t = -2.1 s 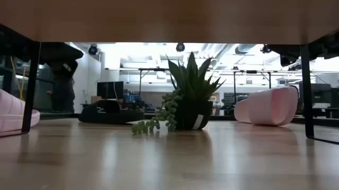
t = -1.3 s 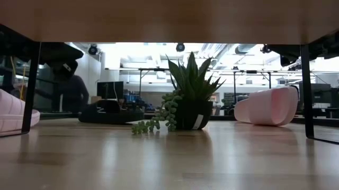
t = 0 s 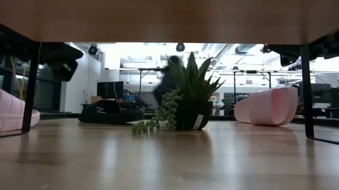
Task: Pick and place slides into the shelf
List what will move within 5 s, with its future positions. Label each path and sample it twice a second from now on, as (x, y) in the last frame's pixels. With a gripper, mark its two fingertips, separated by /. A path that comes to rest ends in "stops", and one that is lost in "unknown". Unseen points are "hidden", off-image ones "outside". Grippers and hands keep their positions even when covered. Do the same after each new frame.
left gripper: (83, 53)/(82, 56) (83, 53)/(82, 56) (83, 53)/(82, 56) (83, 53)/(82, 56) (83, 53)/(82, 56) (83, 53)/(82, 56) (83, 53)/(82, 56) (84, 50)/(82, 53) (84, 46)/(82, 47) (85, 41)/(83, 42) (86, 29)/(84, 31)
right gripper: (267, 46)/(269, 48) (267, 46)/(269, 48) (267, 46)/(269, 48) (267, 46)/(269, 48) (267, 46)/(269, 48) (267, 46)/(269, 48) (267, 46)/(269, 48) (268, 43)/(270, 45) (270, 38)/(271, 40) (272, 33)/(273, 35) (277, 32)/(278, 34)

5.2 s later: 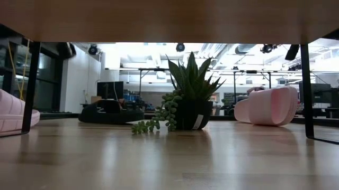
left gripper: (87, 25)/(84, 26) outside outside outside (104, 70)/(99, 75) (101, 81)/(92, 89) (102, 91)/(92, 98) (103, 99)/(92, 106) (105, 101)/(95, 107) (108, 101)/(98, 106) (108, 101)/(101, 106)

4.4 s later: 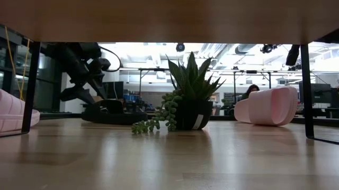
black slide sandal: (114, 113) (117, 113) (119, 113) (122, 112) (122, 113) (122, 113) (123, 113) (124, 112) (130, 98) (136, 82) hidden
left gripper: (108, 101)/(98, 106) (108, 101)/(100, 106) (109, 102)/(103, 106) (110, 102)/(105, 106) (110, 103)/(106, 107) (111, 104)/(106, 109) (113, 104)/(109, 108) (115, 102)/(113, 105) (122, 88)/(119, 91) (127, 66)/(125, 71) (125, 44)/(122, 47)

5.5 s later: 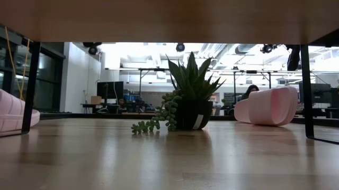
left gripper: (123, 21)/(120, 23) outside outside outside outside (113, 11)/(109, 12) (106, 10)/(101, 12) (97, 11)/(92, 12) (92, 14)/(88, 15) stops

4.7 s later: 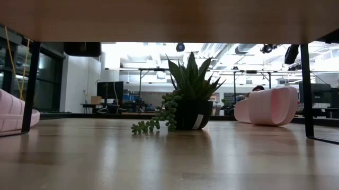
left gripper: (92, 16)/(87, 17) (93, 17)/(89, 18) (94, 18)/(90, 19) (95, 18)/(91, 19) (99, 20)/(88, 21) (110, 23)/(70, 23) (113, 24)/(70, 24) (119, 26)/(77, 26) (128, 19)/(89, 20) outside outside

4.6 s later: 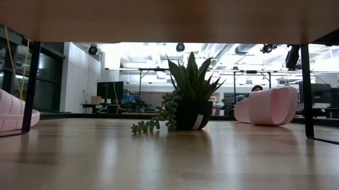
right gripper: (276, 38)/(278, 40) (276, 35)/(278, 37) (276, 32)/(278, 34) (276, 32)/(278, 34) (276, 32)/(278, 34) (276, 31)/(278, 33) stops

